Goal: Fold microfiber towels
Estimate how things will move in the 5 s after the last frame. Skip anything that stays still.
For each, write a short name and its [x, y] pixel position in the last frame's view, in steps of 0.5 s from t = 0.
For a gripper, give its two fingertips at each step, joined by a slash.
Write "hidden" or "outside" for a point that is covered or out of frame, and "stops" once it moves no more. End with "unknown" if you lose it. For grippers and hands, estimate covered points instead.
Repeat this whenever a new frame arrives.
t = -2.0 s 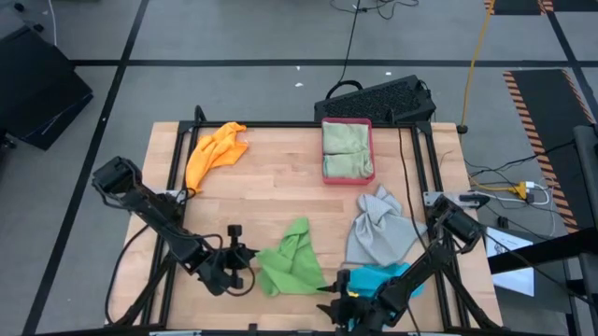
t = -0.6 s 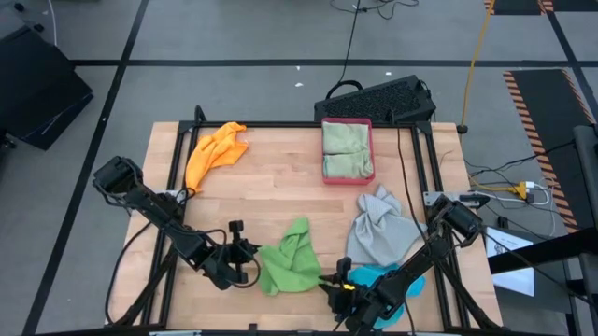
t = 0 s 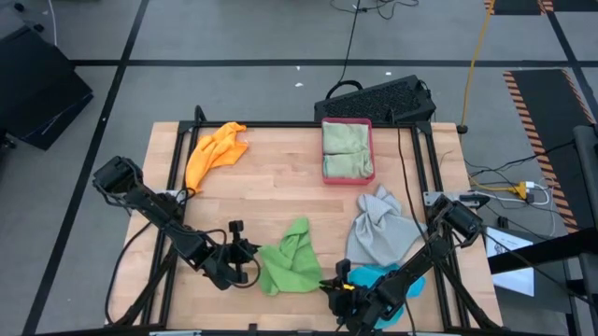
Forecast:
bright green towel: [290, 261] [290, 261] [287, 253] [277, 205] [277, 209] [281, 238] [283, 250] [279, 253] [273, 256] [272, 253] [271, 251]
robot's left gripper: [261, 247]/[261, 248] [261, 247]/[261, 248] [267, 248]/[267, 248] [249, 178]/[249, 178] [237, 221]/[237, 221] [239, 270]/[239, 270] [241, 280]/[241, 281] [245, 283]/[245, 283] [229, 289]/[229, 290] [223, 269]/[223, 270] [228, 243]/[228, 244]
robot's right gripper: [320, 285]/[320, 282] [322, 287]/[322, 286] [319, 268]/[319, 268] [311, 186]/[311, 186] [313, 214]/[313, 213] [312, 264]/[312, 264] [317, 288]/[317, 287] [312, 271]/[312, 271] [315, 274]/[315, 274] [304, 255]/[304, 254] [303, 236]/[303, 235]

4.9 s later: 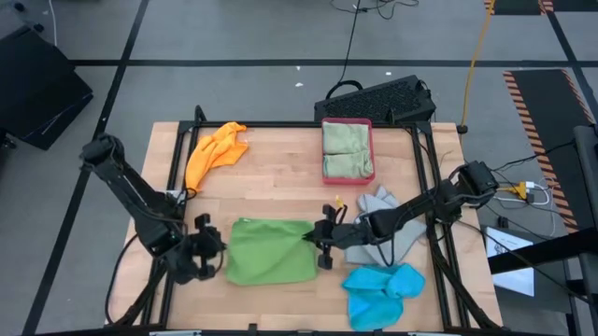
bright green towel: [271, 251] [272, 250] [272, 249] [272, 249] [272, 245] [269, 240] [268, 239] [267, 239] [267, 239] [267, 239] [268, 245]
robot's left gripper: [228, 247]/[228, 248] [229, 239]/[229, 240] [232, 228]/[233, 233] [240, 234]/[241, 241] [234, 229]/[237, 235] [232, 218]/[234, 224] [264, 237]/[265, 244] [290, 264]/[289, 273] [306, 261]/[306, 271] [306, 262]/[305, 268] [301, 280]/[301, 280]
robot's right gripper: [302, 238]/[302, 237] [305, 233]/[305, 232] [305, 224]/[308, 216] [302, 240]/[304, 229] [303, 225]/[304, 222] [302, 215]/[303, 213] [300, 243]/[300, 241] [308, 251]/[308, 249] [315, 249]/[316, 247] [315, 249]/[315, 247] [315, 267]/[315, 262]

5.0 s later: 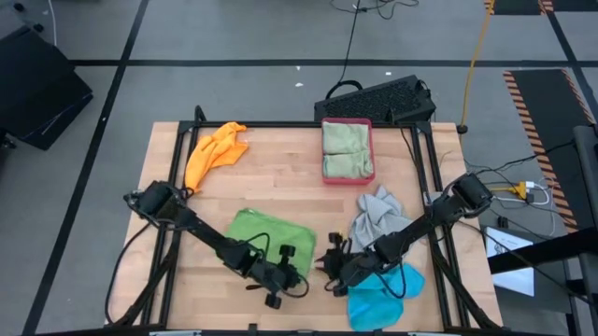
robot's left gripper: [301, 280]/[301, 280] [300, 281]/[300, 281] [298, 277]/[298, 279] [297, 272]/[296, 289] [300, 262]/[301, 279] [299, 254]/[302, 269] [298, 266]/[298, 267] [294, 274]/[294, 275] [293, 278]/[293, 279] [291, 277]/[291, 278] [284, 272]/[284, 273]
robot's right gripper: [315, 267]/[315, 262] [306, 283]/[304, 269] [302, 269]/[302, 269] [299, 265]/[299, 264] [297, 261]/[297, 261] [296, 259]/[296, 259] [296, 259]/[296, 259] [310, 268]/[309, 259] [320, 261]/[315, 251] [315, 250]/[312, 245] [314, 254]/[314, 253]

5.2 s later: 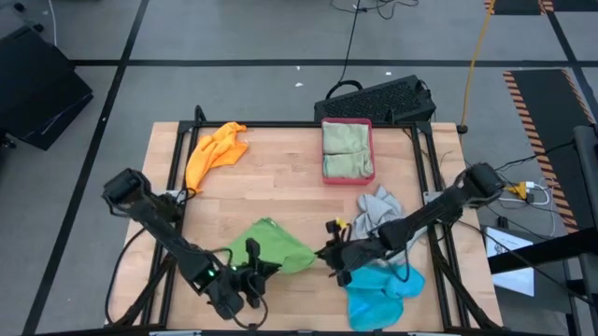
bright green towel: [267, 248] [291, 225] [292, 220] [286, 230] stops
robot's left gripper: [283, 266]/[283, 266] [287, 223]/[287, 224] [277, 220]/[277, 221] [265, 255]/[265, 256] [267, 232]/[267, 233] [267, 216]/[267, 217] [267, 210]/[267, 211] [266, 210]/[267, 211] [272, 206]/[273, 212] [271, 229]/[271, 235] [264, 235]/[264, 240]
robot's right gripper: [315, 255]/[315, 254] [320, 204]/[320, 204] [323, 224]/[323, 224] [312, 257]/[312, 257] [307, 238]/[307, 238] [310, 222]/[310, 222] [309, 213]/[309, 213] [308, 214]/[308, 214] [308, 211]/[311, 204] [287, 228]/[288, 224] [287, 229]/[287, 229]

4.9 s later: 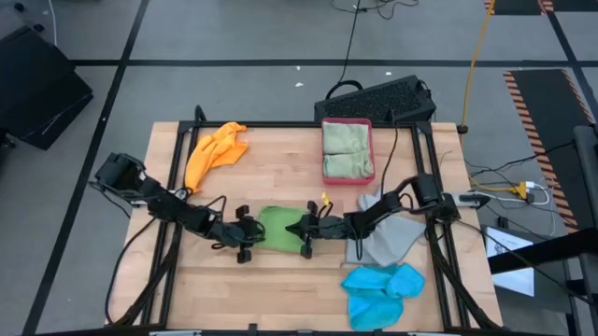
robot's left gripper: [264, 234]/[264, 239] [270, 227]/[270, 232] [268, 211]/[269, 216] [267, 212]/[268, 217] [264, 219]/[264, 225] [263, 232]/[263, 239] [258, 253]/[257, 259] [260, 238]/[260, 254] [258, 235]/[257, 248] [256, 240]/[256, 243] [257, 241]/[256, 243]
robot's right gripper: [286, 228]/[286, 227] [285, 228]/[285, 228] [285, 214]/[285, 214] [288, 213]/[288, 213] [289, 221]/[289, 221] [305, 256]/[305, 254] [318, 271]/[318, 262] [318, 269]/[320, 260] [310, 264]/[311, 255] [304, 258]/[305, 244] [301, 258]/[301, 246]

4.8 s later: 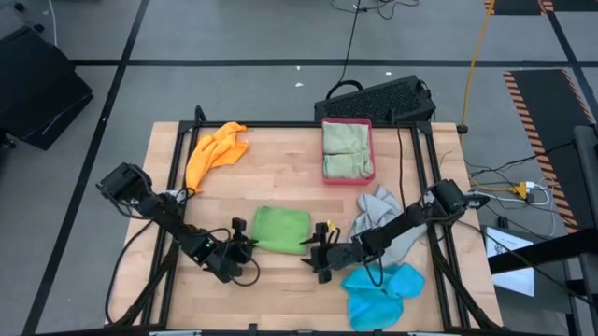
bright green towel: [281, 230] [281, 230] [279, 234] [278, 238] [277, 245] [278, 241] [277, 235] [276, 233] stops
robot's left gripper: [256, 241]/[256, 242] [257, 243]/[257, 244] [254, 259]/[254, 260] [255, 249]/[254, 250] [256, 260]/[255, 262] [258, 233]/[257, 236] [256, 225]/[256, 228] [256, 219]/[256, 226] [256, 213]/[257, 225] [252, 206]/[253, 218] [272, 217]/[273, 230]
robot's right gripper: [301, 259]/[300, 244] [301, 251]/[301, 248] [298, 261]/[298, 261] [296, 251]/[296, 251] [293, 253]/[293, 252] [296, 238]/[297, 237] [297, 230]/[298, 226] [285, 233]/[286, 225] [282, 230]/[282, 228] stops

